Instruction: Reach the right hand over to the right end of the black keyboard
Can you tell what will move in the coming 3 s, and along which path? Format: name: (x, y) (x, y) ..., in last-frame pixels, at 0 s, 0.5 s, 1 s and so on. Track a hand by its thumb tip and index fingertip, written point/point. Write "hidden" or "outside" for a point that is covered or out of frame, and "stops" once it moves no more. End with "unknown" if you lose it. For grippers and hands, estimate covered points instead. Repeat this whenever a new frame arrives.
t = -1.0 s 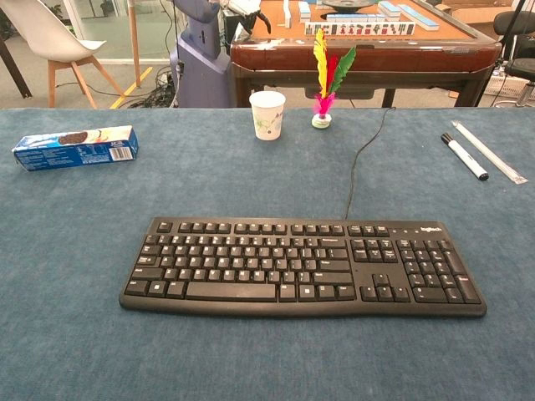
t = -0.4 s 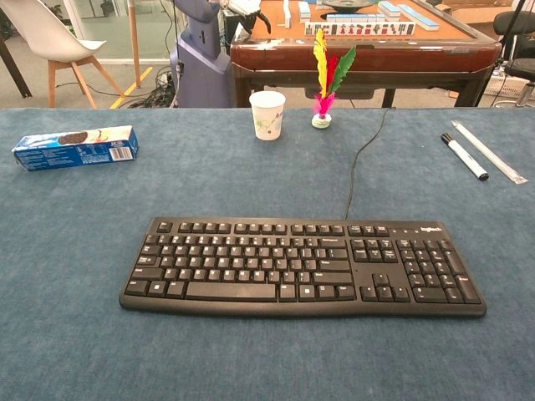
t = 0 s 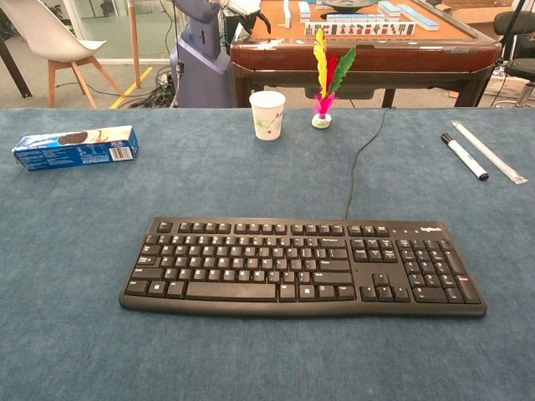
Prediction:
right robot hand: outside (516, 181)/(464, 151) (432, 189)/(391, 185) (420, 216)/(384, 213) (416, 226)/(382, 224) (413, 231)/(380, 230) (424, 193)/(386, 193)

